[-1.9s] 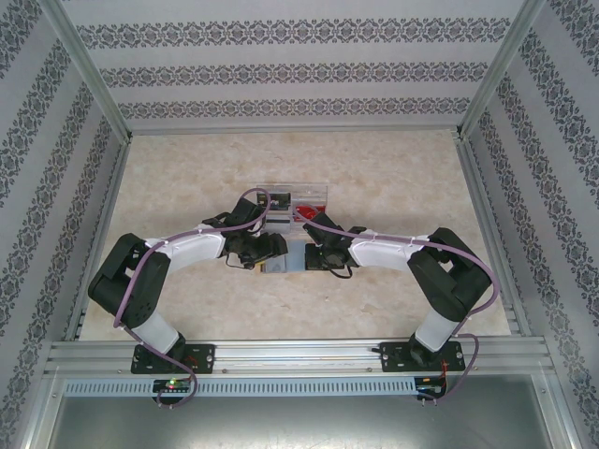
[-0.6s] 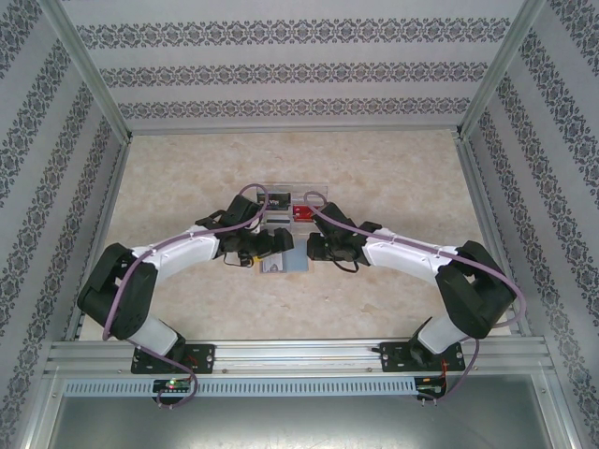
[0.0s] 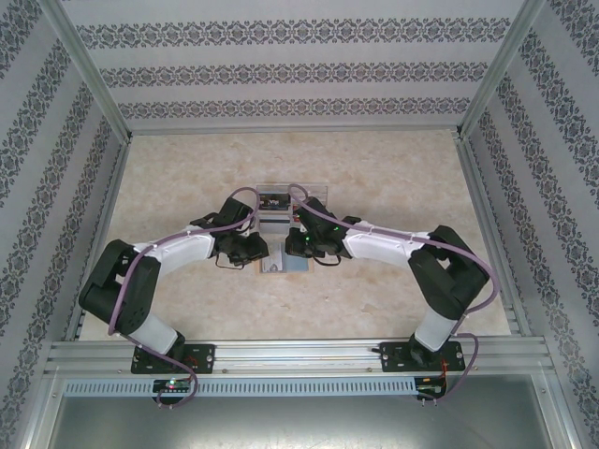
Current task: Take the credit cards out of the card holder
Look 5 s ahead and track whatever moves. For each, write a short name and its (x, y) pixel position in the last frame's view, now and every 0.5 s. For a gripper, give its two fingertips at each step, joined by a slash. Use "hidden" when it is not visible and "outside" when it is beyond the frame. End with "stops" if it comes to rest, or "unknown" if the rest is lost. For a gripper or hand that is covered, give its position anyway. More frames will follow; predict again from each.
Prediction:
white credit card: (272, 258) (272, 258) (273, 258) (274, 258) (277, 258) (284, 257) (291, 256) (300, 241) hidden hidden hidden
robot's left gripper: (262, 257)/(266, 255) (261, 260)/(264, 259) (262, 260)/(264, 259) (262, 260)/(264, 259) (263, 260)/(263, 259) (263, 260)/(263, 259) (263, 260)/(263, 259) (260, 259)/(261, 258) (229, 233)/(253, 223) (190, 235)/(224, 223) (179, 239)/(214, 225)
robot's right gripper: (289, 248)/(291, 248) (284, 252)/(286, 252) (283, 257)/(286, 258) (281, 257)/(283, 257) (288, 257)/(289, 257) (288, 255)/(292, 256) (292, 256)/(292, 256) (310, 245)/(311, 245) (300, 216)/(301, 215) (280, 217)/(281, 216) (272, 220)/(272, 219)

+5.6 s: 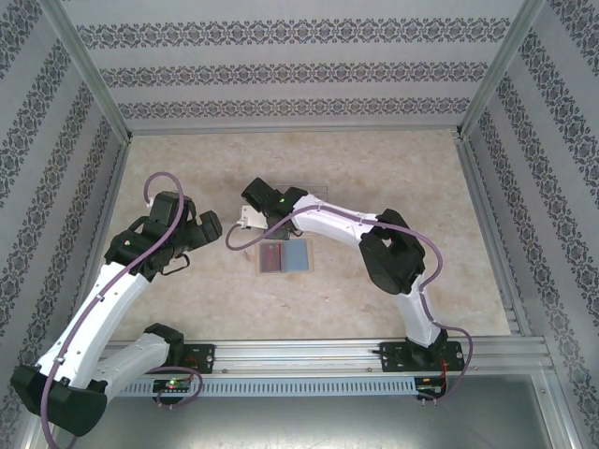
robot's left gripper: (178, 238)/(212, 225) (178, 239)/(212, 225) (186, 241)/(219, 229) (220, 248)/(240, 239) (248, 256)/(264, 251) (255, 260)/(267, 256) (260, 258)/(272, 254) (258, 259)/(271, 255) (262, 258)/(274, 254) (265, 259)/(283, 253) (259, 258)/(279, 252)
robot's right gripper: (277, 222)/(277, 221) (278, 217)/(278, 213) (283, 210)/(285, 203) (297, 216)/(302, 214) (313, 252)/(318, 252) (312, 254)/(314, 254) stops

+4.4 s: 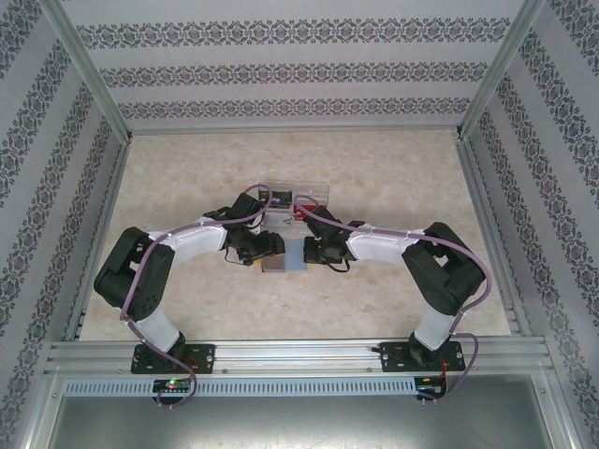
robot's left gripper: (264, 259)/(282, 253) (260, 258)/(280, 252) (260, 258)/(278, 253) (264, 258)/(284, 252) (262, 258)/(290, 250) (264, 257)/(291, 250) (257, 250)/(284, 243) (256, 256)/(264, 253) (255, 260)/(259, 259) stops
robot's right gripper: (310, 256)/(312, 256) (310, 256)/(312, 256) (309, 256)/(311, 256) (308, 255)/(311, 256) (308, 255)/(311, 256) (308, 255)/(311, 256) (307, 252)/(312, 252) (280, 243)/(284, 244) (275, 249)/(279, 250) (276, 255)/(280, 256) (276, 256)/(280, 257)

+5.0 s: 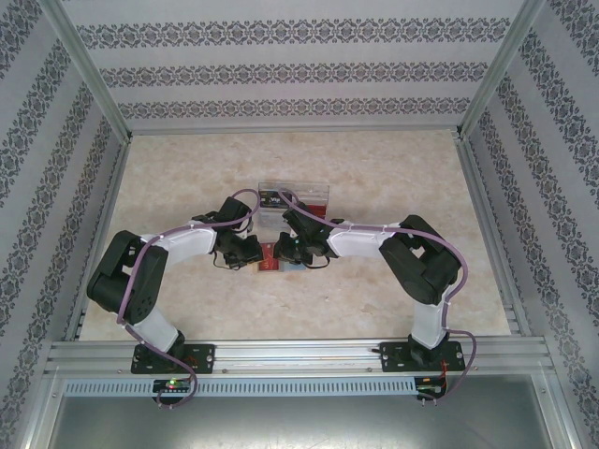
robot's right gripper: (276, 256)/(280, 257) (281, 256)/(285, 257) (287, 258)/(291, 259) (287, 258)/(291, 259) (287, 258)/(291, 259) (305, 249)/(312, 250) (308, 256)/(315, 257) (308, 253)/(314, 254) (297, 251)/(304, 252) (302, 244)/(310, 245) (282, 251)/(287, 252)

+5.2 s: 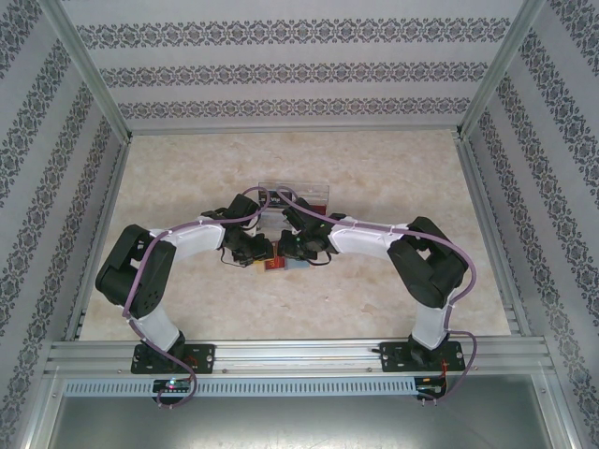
robot's right gripper: (282, 253)/(286, 254) (283, 256)/(287, 257) (282, 257)/(285, 257) (290, 256)/(290, 256) (290, 256)/(291, 256) (290, 256)/(290, 256) (292, 256)/(293, 256) (293, 254)/(293, 255) (294, 253)/(296, 254) (290, 253)/(293, 255) (289, 253)/(289, 254)

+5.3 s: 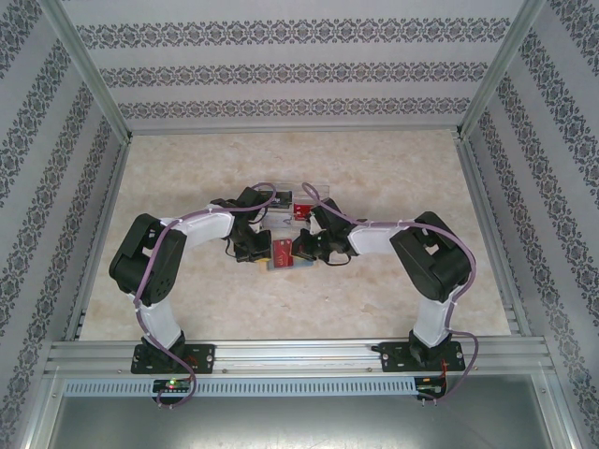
red credit card: (283, 254) (294, 251) (307, 242) (315, 220) hidden hidden hidden hidden hidden hidden hidden
robot's left gripper: (267, 260)/(267, 260) (267, 260)/(267, 260) (267, 260)/(267, 260) (254, 243)/(278, 237) (225, 222)/(255, 212) (200, 233)/(232, 221) (187, 236)/(218, 221) stops
robot's right gripper: (293, 253)/(293, 254) (303, 251)/(303, 251) (314, 243)/(315, 243) (322, 214)/(323, 214) (318, 212)/(319, 211) (307, 212)/(307, 211) (308, 214)/(308, 214) (312, 210)/(312, 210) (312, 211)/(312, 210) (312, 215)/(312, 214) (312, 213)/(313, 208)

